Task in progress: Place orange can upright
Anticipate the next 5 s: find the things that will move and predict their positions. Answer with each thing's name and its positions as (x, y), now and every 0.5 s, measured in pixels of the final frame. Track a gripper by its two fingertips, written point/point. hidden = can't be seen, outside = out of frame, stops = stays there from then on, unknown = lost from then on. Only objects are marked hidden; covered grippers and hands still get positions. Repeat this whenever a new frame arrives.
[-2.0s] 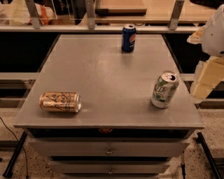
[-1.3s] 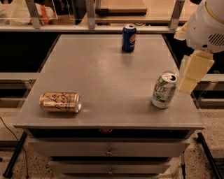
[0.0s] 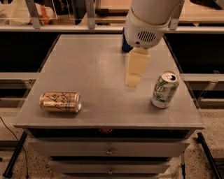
orange LaCroix can: (61, 102) (61, 102) (61, 102) (61, 102) (61, 102) (61, 102) (61, 102) (61, 102) (61, 101) (60, 98) (58, 94)
robot gripper: (130, 89)/(129, 38) (103, 95)/(106, 43) (82, 102)/(87, 51) (67, 107)/(76, 57) (59, 109)/(74, 61) (52, 112)/(71, 66) (49, 118)/(67, 73) (46, 117)/(63, 75) (48, 113)/(58, 83) (49, 108)/(55, 88) (46, 105)/(52, 85)

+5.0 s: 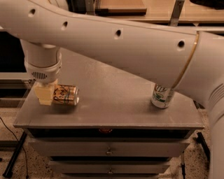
orange LaCroix can: (58, 94) (53, 80) (42, 72) (32, 69) (28, 70) (32, 74) (33, 79) (31, 83) (27, 85) (25, 86) (23, 87)
robot gripper: (46, 105)/(52, 85) (41, 90)/(47, 71) (31, 80)/(34, 59) (21, 75)/(22, 52) (17, 75)/(18, 52) (20, 78)/(22, 57) (20, 83)/(24, 62) (17, 85)/(22, 65) (13, 86)/(20, 67) (10, 87)/(19, 68) (8, 87)/(17, 68)

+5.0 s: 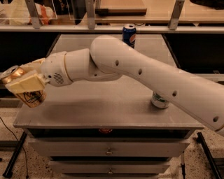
orange LaCroix can: (23, 87) (25, 84) (27, 81) (31, 81) (31, 84) (31, 86) (31, 86) (32, 84) (35, 87) stops
robot gripper: (8, 87)/(17, 68) (11, 86)/(21, 66) (14, 83)/(24, 63) (19, 83)/(28, 63) (19, 85)/(29, 66) (20, 87)/(30, 67) (20, 87)/(30, 67) (19, 89)/(33, 63) (20, 100)/(43, 56) (23, 97)/(45, 51) (28, 92)/(50, 45)

